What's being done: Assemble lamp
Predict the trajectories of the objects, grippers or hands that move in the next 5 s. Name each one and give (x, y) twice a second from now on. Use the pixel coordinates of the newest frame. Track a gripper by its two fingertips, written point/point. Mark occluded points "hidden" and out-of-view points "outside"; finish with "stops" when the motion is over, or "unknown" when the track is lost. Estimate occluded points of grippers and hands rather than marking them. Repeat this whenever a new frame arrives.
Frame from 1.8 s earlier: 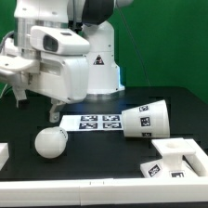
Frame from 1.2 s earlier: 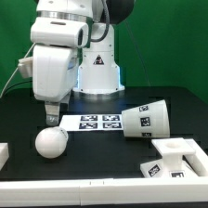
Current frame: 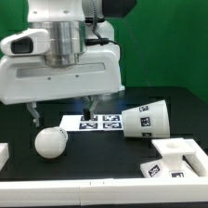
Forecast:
white lamp bulb: (52, 142) (52, 142) (52, 142) (52, 142) (52, 142) (52, 142) (52, 142) (60, 137) (67, 131) (77, 122) (93, 111)
gripper: (43, 124)/(83, 119) (39, 123)/(79, 119) (34, 125)/(72, 121) (34, 126)/(71, 123) (36, 128)/(73, 124) (34, 135)/(69, 131) (30, 142)/(65, 138) (36, 147)/(70, 144) (39, 147)/(67, 145) (78, 103)/(110, 99) (67, 115)/(101, 111)

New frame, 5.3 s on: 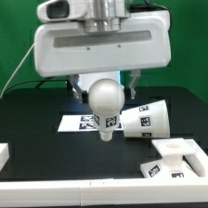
white lamp bulb: (106, 106) (98, 115) (136, 90) (150, 90) (180, 94) (181, 102) (178, 107) (181, 110) (177, 115) (174, 118) (173, 118)
gripper: (85, 102)/(122, 99) (78, 105)/(116, 104) (118, 77)/(156, 75) (135, 75)/(173, 73) (164, 80)/(199, 78) (165, 90)/(198, 89) (163, 94)/(196, 93) (166, 97)/(199, 96) (162, 104)/(195, 103) (159, 107)/(195, 106) (152, 107)/(193, 106)

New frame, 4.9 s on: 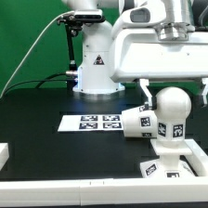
white lamp bulb: (173, 118) (175, 118) (173, 118) (175, 119) (180, 119) (182, 120) stops
white lamp base: (169, 164) (169, 164) (170, 164) (171, 164) (176, 164) stops
gripper: (156, 107)/(196, 106) (159, 110)/(200, 106) (159, 112)/(194, 108) (159, 112)/(195, 110) (163, 110)/(197, 113) (165, 109)/(194, 114) (170, 110)/(189, 116) (161, 112)/(203, 113) (161, 114)/(205, 111) (164, 115)/(199, 111) (163, 113)/(200, 115)

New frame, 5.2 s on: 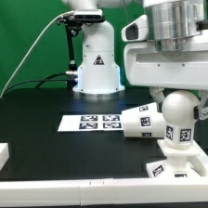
gripper: (167, 112)/(199, 116) (164, 113)/(202, 116) (163, 114)/outside (164, 116)/(202, 110) (169, 119)/(190, 112) (168, 118)/(190, 113) (159, 117)/(197, 115) (156, 116)/(194, 116) (166, 116)/(188, 121) (162, 114)/(202, 117) (156, 117)/(202, 115)

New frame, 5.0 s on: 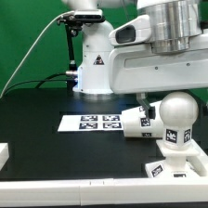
white lamp bulb: (178, 122) (178, 122) (179, 122) (180, 121) (179, 121) (177, 121) (193, 118) (185, 120) (181, 121) (179, 122) (179, 122)
white lamp base: (176, 165) (176, 165) (176, 165) (176, 165) (176, 164) (176, 164) (182, 160) (178, 162) (177, 164) stops
gripper: (156, 117)/(202, 115) (163, 119)/(201, 112) (168, 120)/(197, 112) (169, 118)/(199, 114) (160, 116)/(198, 115) (159, 116)/(194, 118) (174, 114)/(198, 117) (166, 114)/(199, 117) (148, 98)/(183, 97) (147, 98)/(182, 98) (100, 86)/(126, 82)

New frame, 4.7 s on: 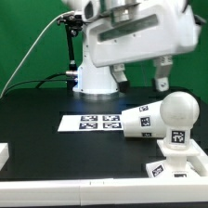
white lamp shade: (147, 121) (147, 121) (147, 121) (147, 121) (147, 121) (147, 121) (147, 121) (148, 121) (149, 121) (148, 120) (145, 117)
gripper: (129, 92)/(160, 90) (101, 88)/(130, 83) (107, 97)/(119, 97) (111, 102)/(115, 105) (107, 112)/(107, 113) (105, 113)/(103, 116) (112, 117)/(109, 121) (116, 122)/(111, 128) (129, 125)/(127, 132) (128, 127)/(127, 130) (127, 128)/(126, 128)

